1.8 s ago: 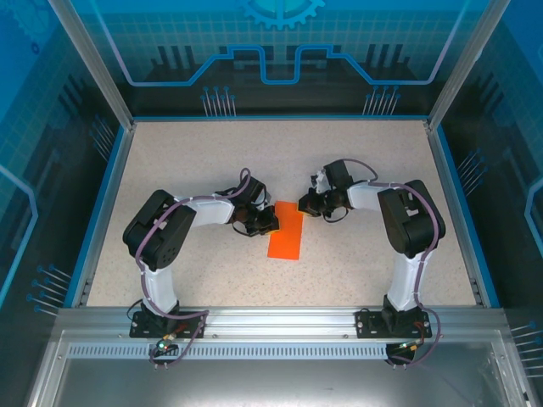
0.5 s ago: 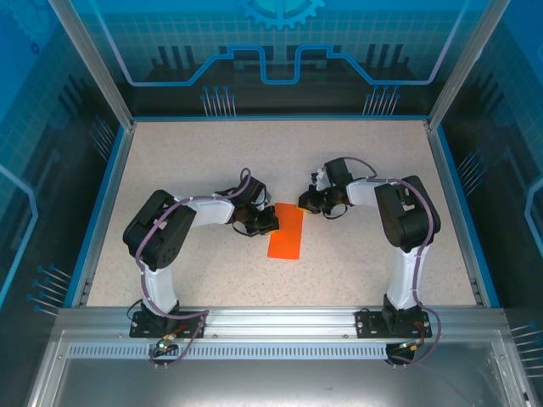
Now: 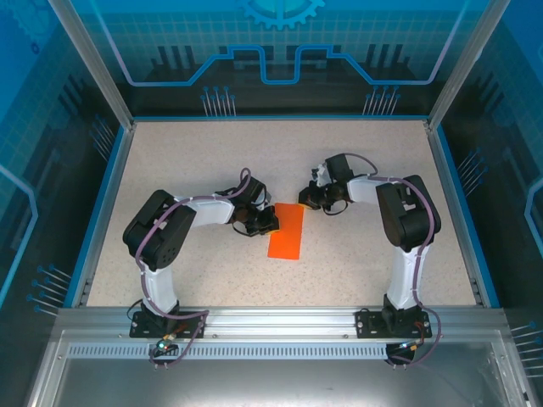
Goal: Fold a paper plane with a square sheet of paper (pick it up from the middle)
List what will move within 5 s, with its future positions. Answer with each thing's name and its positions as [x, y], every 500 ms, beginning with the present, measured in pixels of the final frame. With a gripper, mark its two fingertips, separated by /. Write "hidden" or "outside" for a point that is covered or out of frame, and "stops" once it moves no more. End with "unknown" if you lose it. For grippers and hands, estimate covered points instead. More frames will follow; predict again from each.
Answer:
robot's left gripper: [277, 231]/[277, 231] [277, 231]/[277, 231] [277, 231]/[277, 231] [277, 231]/[277, 231] [277, 231]/[277, 231] [277, 231]/[277, 231] [267, 226]/[278, 222] [259, 226]/[271, 218] [261, 229]/[273, 221] [264, 235]/[276, 227] [267, 236]/[280, 228]
robot's right gripper: [298, 203]/[298, 203] [298, 205]/[299, 205] [302, 199]/[302, 199] [294, 249]/[295, 250] [296, 254]/[297, 254] [296, 257]/[297, 257] [304, 235]/[309, 237] [294, 230]/[300, 233] stops

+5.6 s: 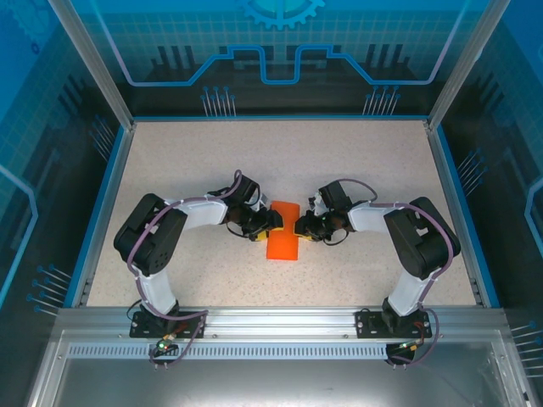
robot's left gripper: [270, 236]/[282, 229] [274, 230]/[284, 224] [278, 225]/[284, 221] [279, 226]/[287, 220] [279, 216]/[287, 209] [281, 228]/[288, 223] [280, 231]/[285, 228] stops
robot's right gripper: [295, 233]/[299, 235] [294, 232]/[300, 235] [296, 224]/[305, 228] [299, 226]/[314, 226] [301, 228]/[318, 224] [288, 240]/[304, 233] [267, 258]/[283, 245] [266, 261]/[281, 246] [273, 255]/[281, 248] [270, 257]/[283, 246] [271, 254]/[284, 244]

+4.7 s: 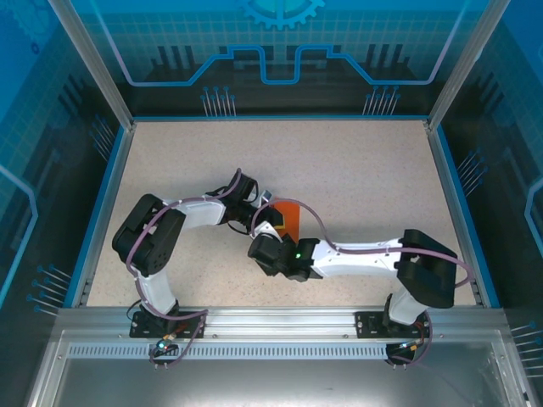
robot's left gripper: [280, 231]/[285, 227] [279, 231]/[284, 227] [279, 231]/[284, 227] [270, 227]/[281, 220] [264, 225]/[277, 217] [262, 229]/[274, 222] [266, 231]/[275, 226] [271, 234]/[279, 230] [276, 236]/[284, 232] stops
robot's right gripper: [265, 257]/[281, 244] [273, 252]/[281, 245] [280, 248]/[280, 248] [288, 246]/[288, 246] [287, 239]/[287, 239] [294, 239]/[294, 239] [292, 235]/[292, 235] stops

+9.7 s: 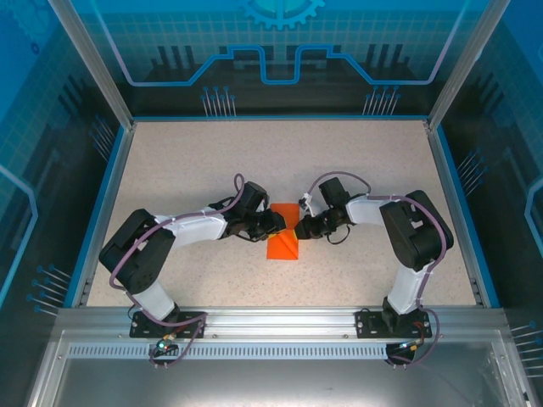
robot's right gripper: [294, 237]/[295, 237] [294, 236]/[295, 236] [294, 236]/[296, 236] [294, 237]/[296, 237] [294, 237]/[296, 237] [294, 237]/[295, 236] [295, 231]/[300, 231] [287, 248]/[288, 248] [290, 252]/[291, 252] [291, 253]/[293, 253] [294, 257]/[295, 257]

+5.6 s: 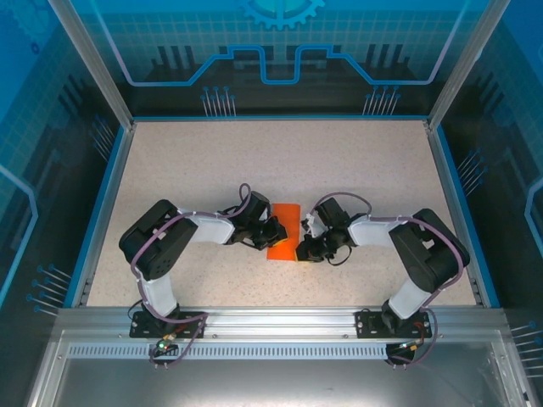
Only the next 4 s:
robot's right gripper: [297, 259]/[298, 260] [291, 248]/[292, 249] [293, 254]/[295, 254] [285, 248]/[286, 249] [288, 252]/[289, 252] [292, 257]/[293, 257] [296, 262]/[298, 262] [292, 255]/[294, 256] [293, 256]/[294, 257]

